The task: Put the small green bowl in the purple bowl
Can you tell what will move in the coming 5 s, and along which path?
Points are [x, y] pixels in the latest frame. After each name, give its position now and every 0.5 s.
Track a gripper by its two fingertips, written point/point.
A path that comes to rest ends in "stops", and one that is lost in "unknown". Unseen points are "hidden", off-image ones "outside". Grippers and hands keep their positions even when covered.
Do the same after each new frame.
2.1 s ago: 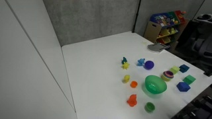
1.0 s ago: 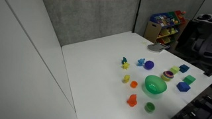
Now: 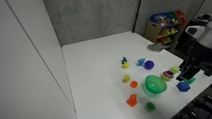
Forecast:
small green bowl: [150, 107] [150, 107] [150, 107] [150, 107] [150, 107] [150, 107] [150, 107] [150, 107] [150, 107] [151, 100] [150, 90]
gripper: [182, 69]/[179, 80] [173, 84]/[169, 94] [172, 87]/[168, 97] [168, 89]/[163, 99] [163, 95]/[158, 104] [161, 97]/[156, 105] [158, 97]/[152, 105] [156, 97]/[151, 106] [154, 101]/[151, 106] [152, 102]/[151, 103] [151, 90]/[150, 91]

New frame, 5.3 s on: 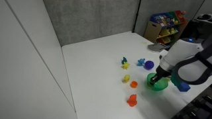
small green bowl: [150, 85] [155, 76] [165, 70] [171, 70] [172, 71] [172, 71] [171, 71] [170, 72] stops
gripper: [152, 84]/[152, 85] [158, 74]/[157, 74] [169, 70]/[168, 70] [175, 70]/[174, 70] [176, 71]/[175, 71] [175, 71]/[174, 71] [174, 71]/[173, 71] [175, 71]/[171, 71] [175, 69]/[167, 68] [172, 70]/[164, 70] [173, 73]/[165, 72]

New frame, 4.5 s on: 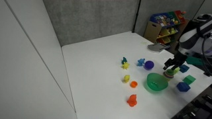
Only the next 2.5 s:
gripper: [172, 70]/[164, 70] [173, 73]/[165, 73] [174, 73]/[166, 73] [175, 71]/[167, 71] [177, 66]/[169, 68] [188, 57]/[179, 62]

